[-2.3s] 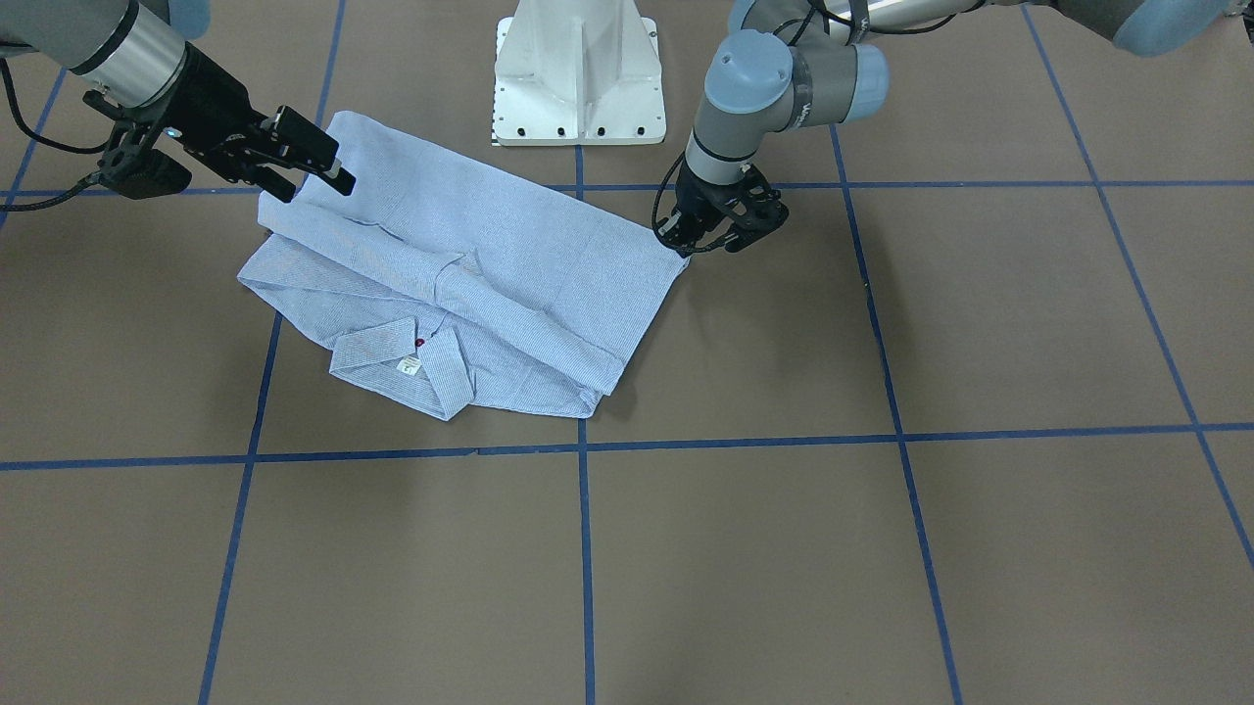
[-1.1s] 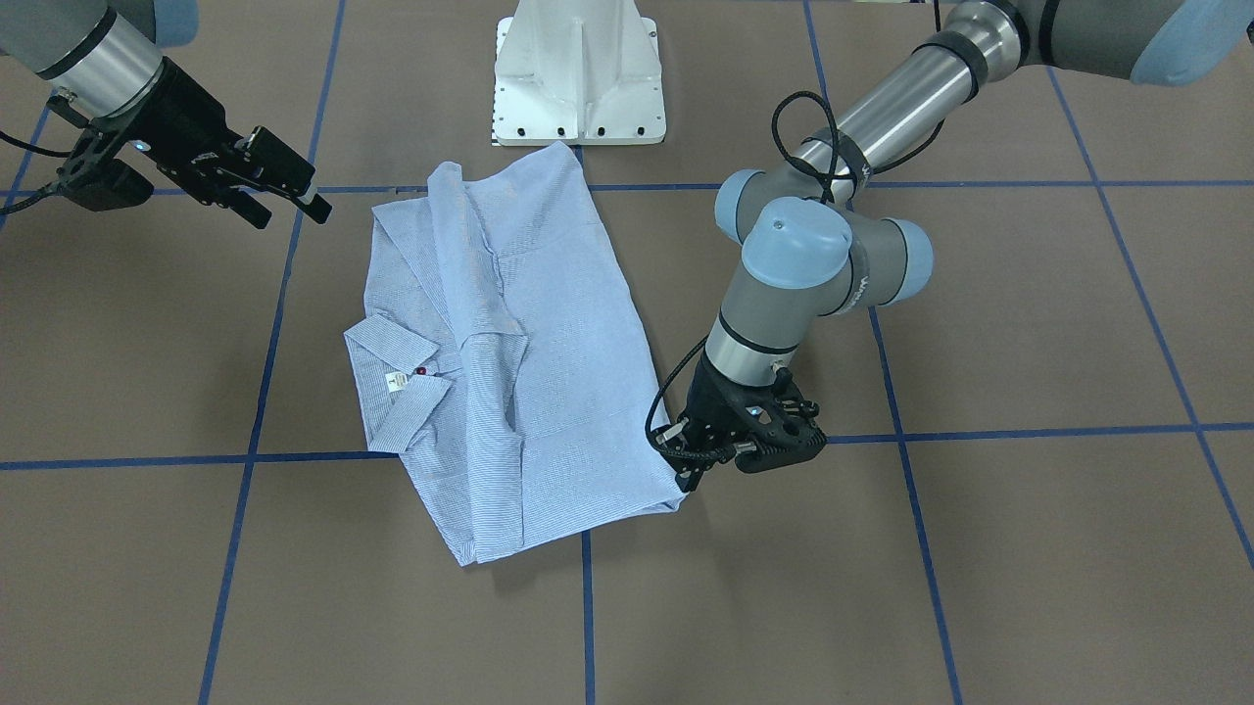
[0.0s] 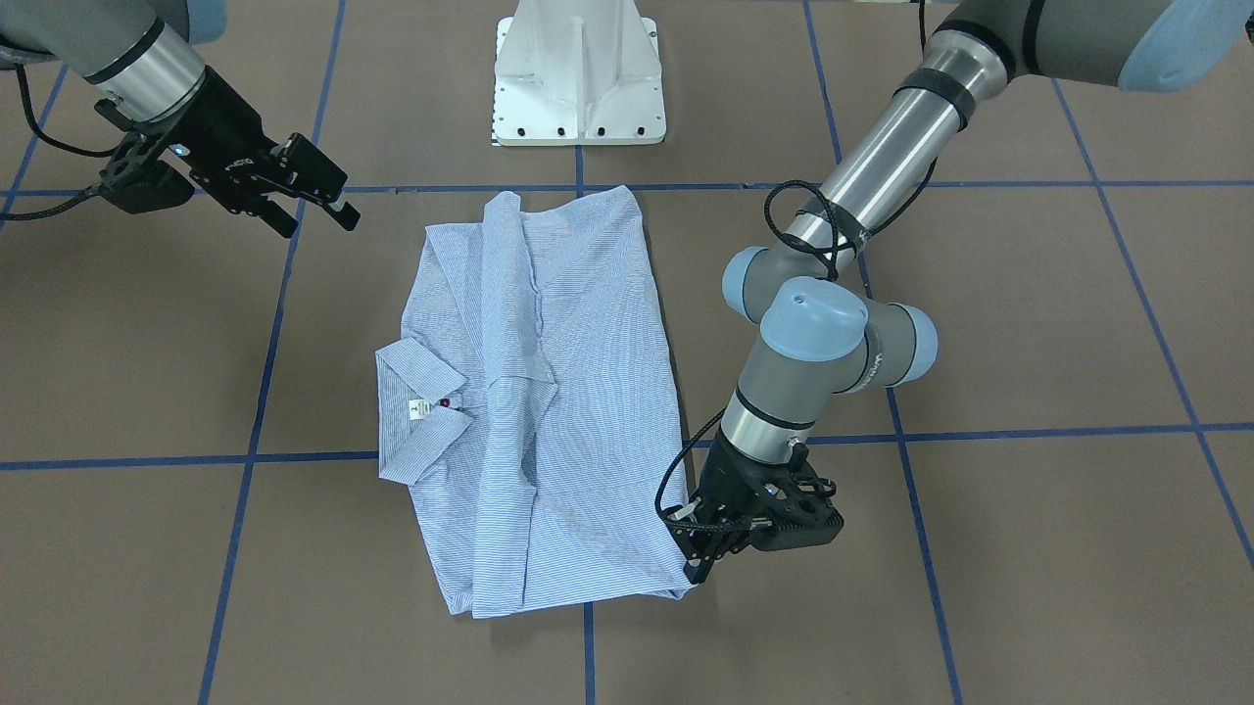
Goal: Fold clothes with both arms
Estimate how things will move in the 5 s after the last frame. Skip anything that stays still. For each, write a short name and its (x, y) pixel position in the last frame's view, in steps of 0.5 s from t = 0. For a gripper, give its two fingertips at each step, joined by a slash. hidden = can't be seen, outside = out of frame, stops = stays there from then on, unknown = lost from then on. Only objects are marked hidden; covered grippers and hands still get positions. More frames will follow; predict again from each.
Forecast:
robot's left gripper: (691, 577)/(691, 577) (743, 563)/(689, 569) (839, 479)/(771, 479) (873, 394)/(806, 388) (873, 384)/(806, 378) (867, 384)/(800, 378) (837, 372)/(773, 367) (815, 362)/(751, 356) (801, 357)/(738, 352) stops
robot's right gripper: (355, 226)/(297, 234) (369, 240)/(307, 252) (425, 266)/(350, 273) (510, 320)/(433, 322) (542, 355)/(470, 355) (547, 360)/(478, 359) (525, 363)/(456, 362) (431, 370)/(356, 370) (396, 355)/(317, 361) (467, 334)/(391, 345) (490, 337)/(419, 348)

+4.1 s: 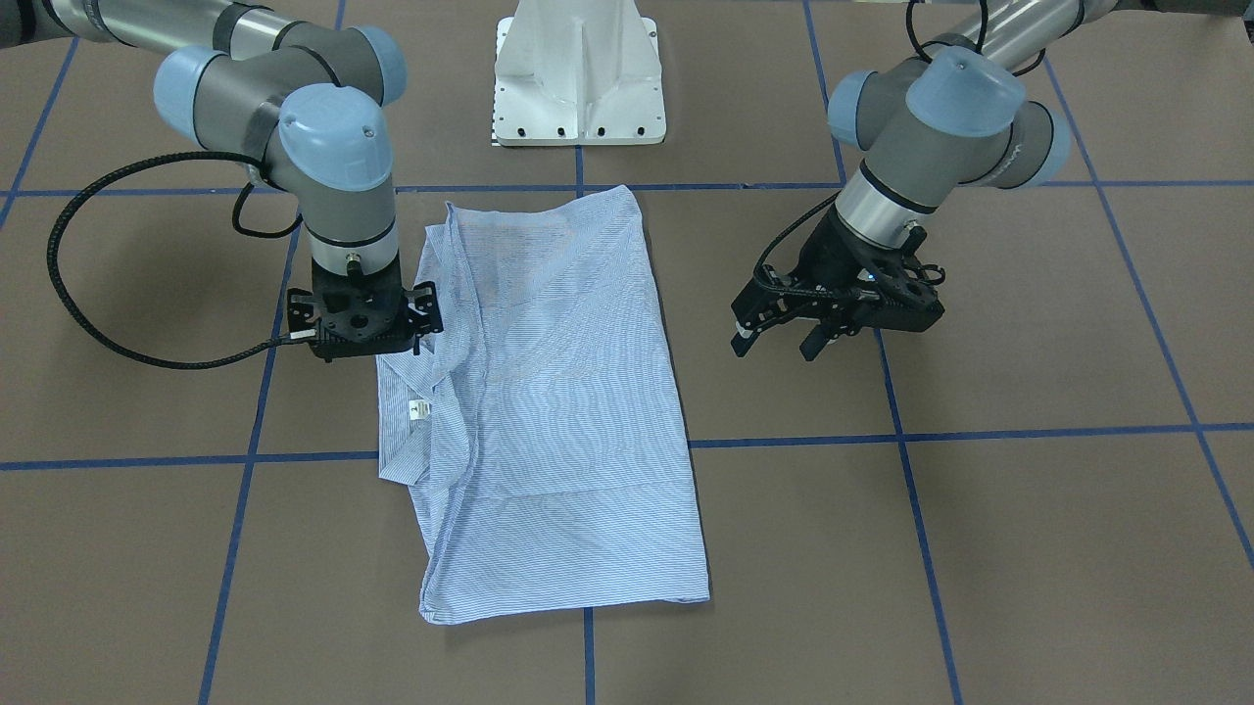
robot's left gripper: (801, 357)/(737, 352) (801, 359)/(739, 354) (797, 356)/(734, 351) (794, 354)/(731, 350) (791, 352)/(728, 347) (782, 348)/(721, 343) (777, 345)/(716, 341) (768, 340)/(706, 334) (743, 306)/(682, 296) (697, 250)/(641, 245) (668, 209)/(615, 210)
robot's right gripper: (413, 350)/(334, 357) (479, 333)/(404, 344) (491, 339)/(421, 349) (490, 347)/(422, 356) (488, 354)/(421, 364) (475, 361)/(406, 370) (433, 372)/(361, 381) (382, 375)/(306, 387) (405, 322)/(327, 338) (409, 275)/(331, 288) (414, 249)/(336, 261)

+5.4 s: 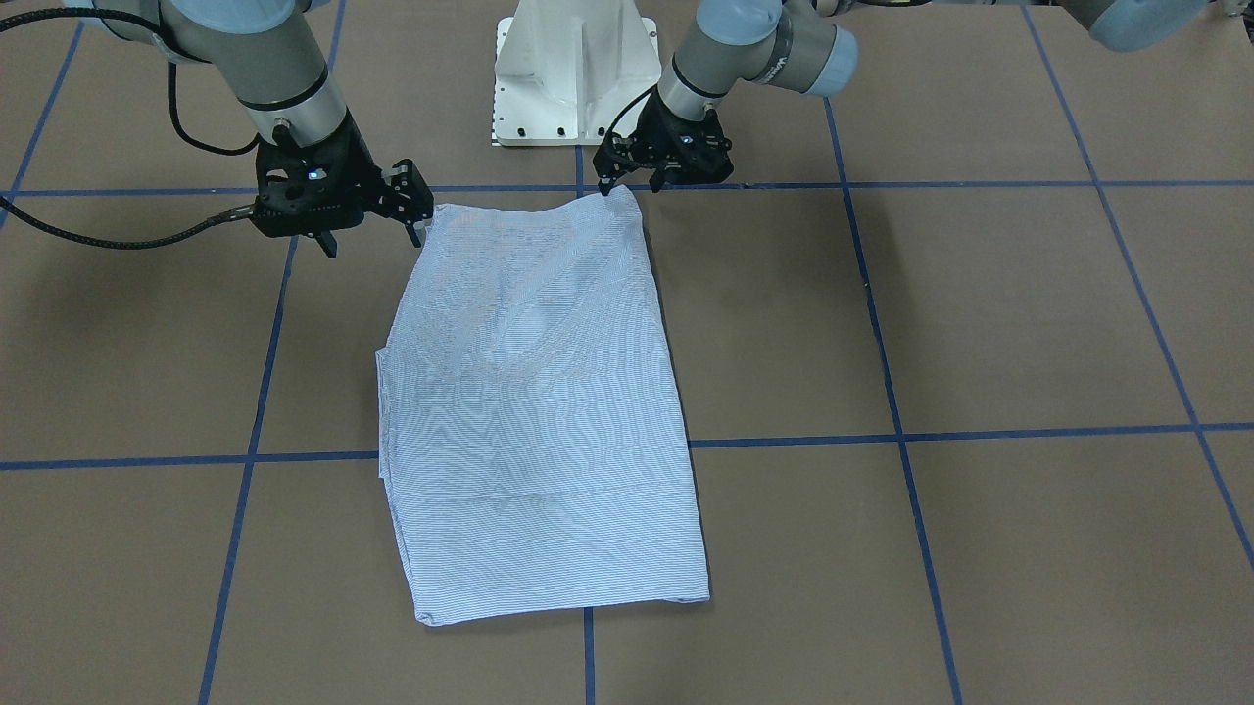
robot's left gripper: (651, 189)/(602, 191) (639, 191)/(600, 192) (638, 207)/(601, 209) (627, 212)/(591, 215) (626, 217)/(599, 220) (618, 218)/(612, 219) stops
robot's right gripper: (417, 243)/(339, 253) (417, 242)/(339, 252) (417, 243)/(339, 253) (416, 243)/(338, 253) (417, 243)/(338, 253) (417, 242)/(340, 252) (420, 241)/(343, 250) (453, 227)/(381, 228) (477, 224)/(414, 215) (475, 221)/(418, 204) (480, 222)/(425, 203)

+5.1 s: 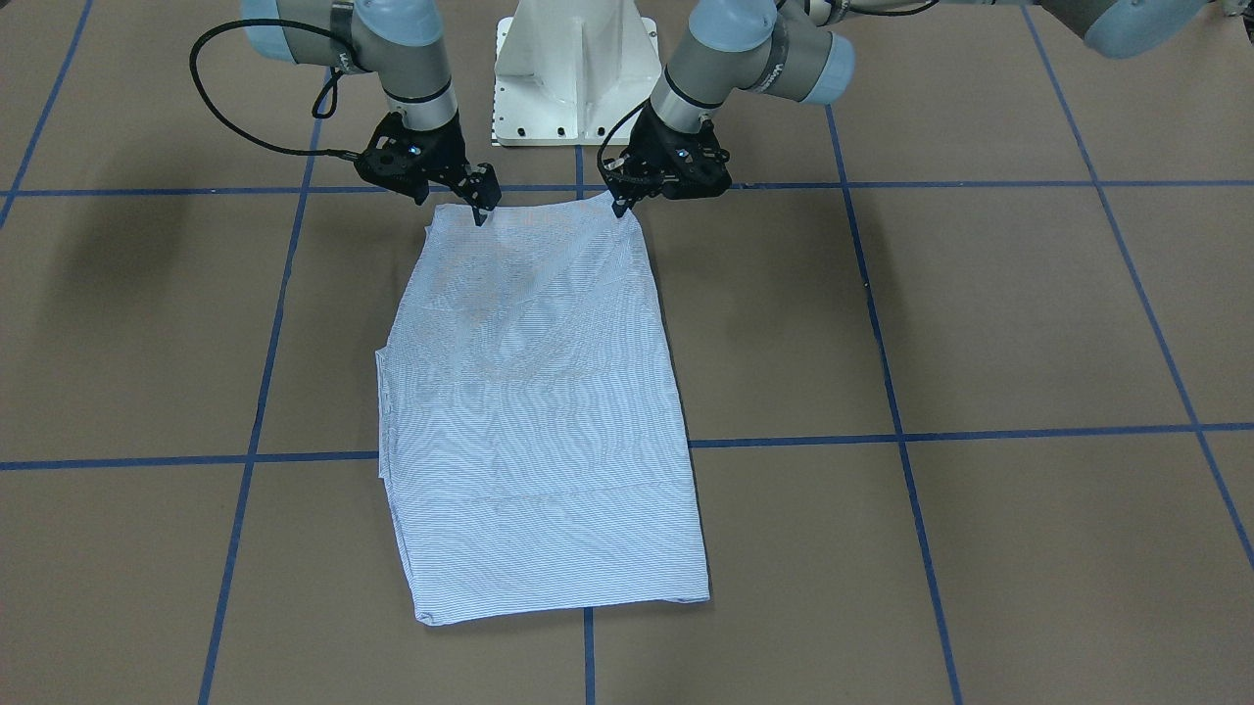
light blue striped shirt: (541, 411) (541, 411) (541, 411) (541, 411) (541, 411) (541, 411) (539, 409) (542, 394) (545, 377) (546, 334) (553, 308)
robot's left gripper: (618, 213)/(617, 213) (618, 214)/(617, 214) (618, 214)/(617, 214) (618, 214)/(617, 214) (618, 214)/(617, 214) (618, 215)/(618, 215) (619, 215)/(618, 215) (614, 206)/(613, 206) (615, 170)/(614, 170) (621, 134)/(620, 134) (628, 78)/(627, 78)
robot's right gripper: (480, 222)/(425, 203) (487, 228)/(433, 209) (491, 233)/(436, 214) (487, 235)/(433, 215) (485, 235)/(432, 216) (477, 235)/(444, 223) (461, 233)/(460, 232) (467, 223)/(465, 222) (472, 196)/(470, 195) (472, 147)/(470, 147) (481, 101)/(479, 100)

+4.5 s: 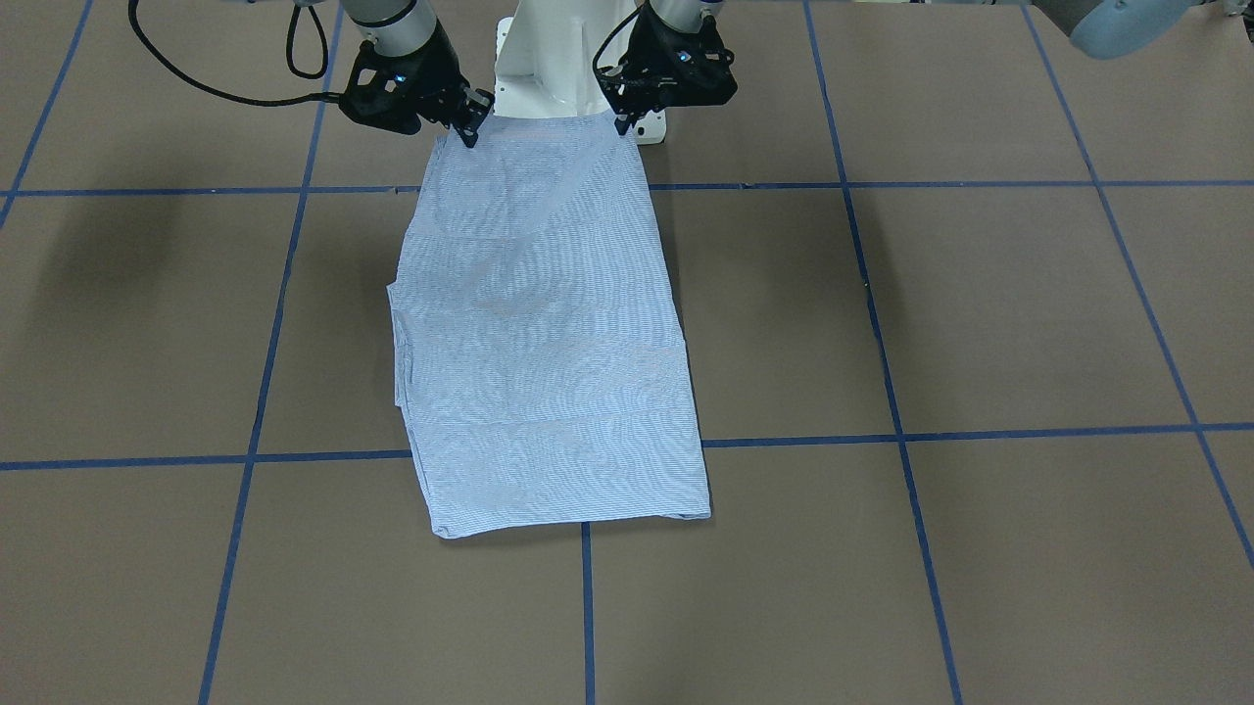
light blue striped shirt: (547, 331) (554, 306) (561, 282) (565, 278) (567, 293) (570, 310) (573, 327) (577, 343) stops
robot's left gripper: (621, 132)/(620, 132) (628, 75)/(628, 75) (631, 61)/(630, 61) (645, 94)/(644, 94) (655, 171)/(654, 170) (663, 245)/(663, 245) (676, 306)/(676, 306) (682, 350)/(681, 350) (692, 360)/(687, 360) (743, 367)/(684, 377) (788, 372)/(723, 380)
robot's right gripper: (472, 144)/(471, 143) (481, 98)/(480, 97) (487, 97)/(486, 96) (487, 156)/(486, 156) (487, 235)/(485, 234) (498, 302)/(495, 301) (507, 347)/(505, 347) (526, 369)/(524, 369) (541, 389)/(500, 383) (552, 394)/(482, 383) (509, 398)/(434, 392)

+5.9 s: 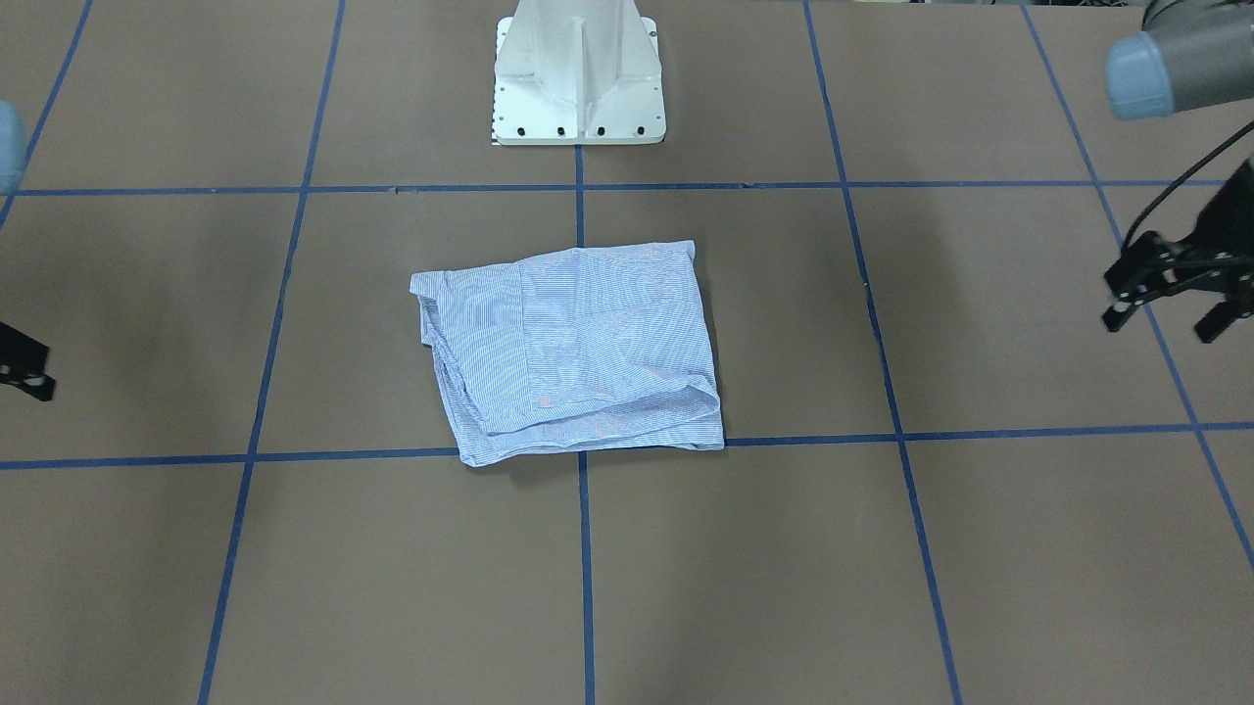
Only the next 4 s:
robot's left gripper: (1200, 339)/(1113, 328) outside outside outside outside outside outside stops
robot's right gripper: (44, 392)/outside outside outside outside outside outside outside outside outside

